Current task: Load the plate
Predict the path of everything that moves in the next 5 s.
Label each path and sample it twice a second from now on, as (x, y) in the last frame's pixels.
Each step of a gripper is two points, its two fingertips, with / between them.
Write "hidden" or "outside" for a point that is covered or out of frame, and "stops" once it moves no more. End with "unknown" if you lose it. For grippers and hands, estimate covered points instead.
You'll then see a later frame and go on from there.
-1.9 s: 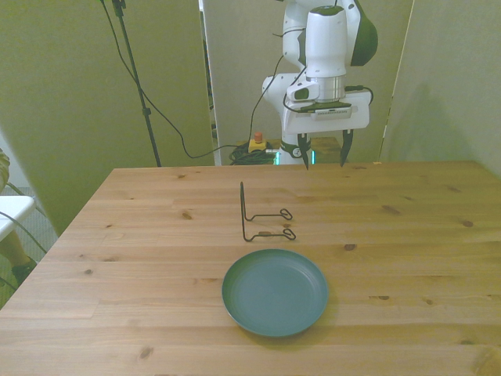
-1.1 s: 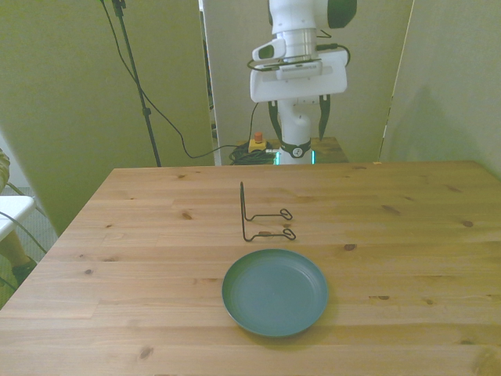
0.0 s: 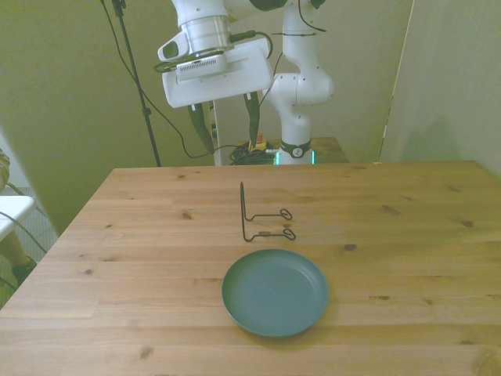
robot gripper: (212, 155)/(254, 148) (196, 168)/(236, 161) (183, 186)/(225, 180) (180, 216)/(221, 211) (179, 244)/(220, 241) (180, 265)/(221, 262) (189, 278)/(230, 272) (196, 286)/(238, 279) (200, 291)/(240, 284) (210, 294)/(240, 289) (222, 298)/(236, 295)

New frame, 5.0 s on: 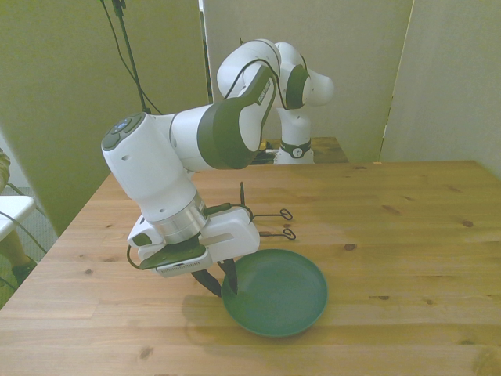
green plate: (275, 293) (276, 293) (272, 294) (270, 249) (276, 219) (285, 195) (293, 172) (290, 169) (279, 176) (278, 176) (275, 182)
robot gripper: (222, 298)/(236, 295) (224, 296)/(232, 295) (218, 292)/(225, 292) (211, 243)/(216, 244) (220, 208)/(225, 208) (234, 179)/(239, 179) (248, 151)/(252, 150) (250, 144)/(254, 142) (244, 149)/(248, 147) stops

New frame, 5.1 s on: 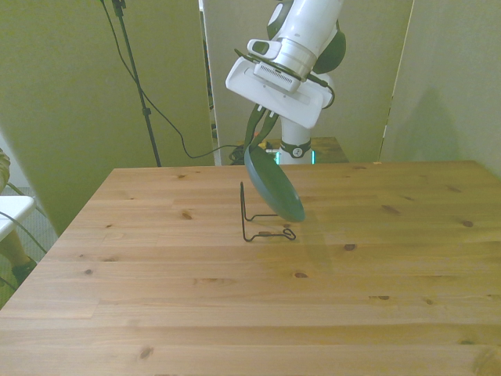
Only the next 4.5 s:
green plate: (274, 183) (272, 191) (271, 189) (270, 187) (265, 187) (259, 188) (254, 191) (254, 196) stops
robot gripper: (245, 150)/(250, 150) (246, 157)/(250, 157) (245, 154)/(250, 153) (245, 150)/(250, 149) (243, 150)/(248, 149) (239, 151)/(244, 150) (236, 153)/(241, 152) (235, 158)/(241, 158) (234, 155)/(244, 158) (232, 142)/(247, 155)

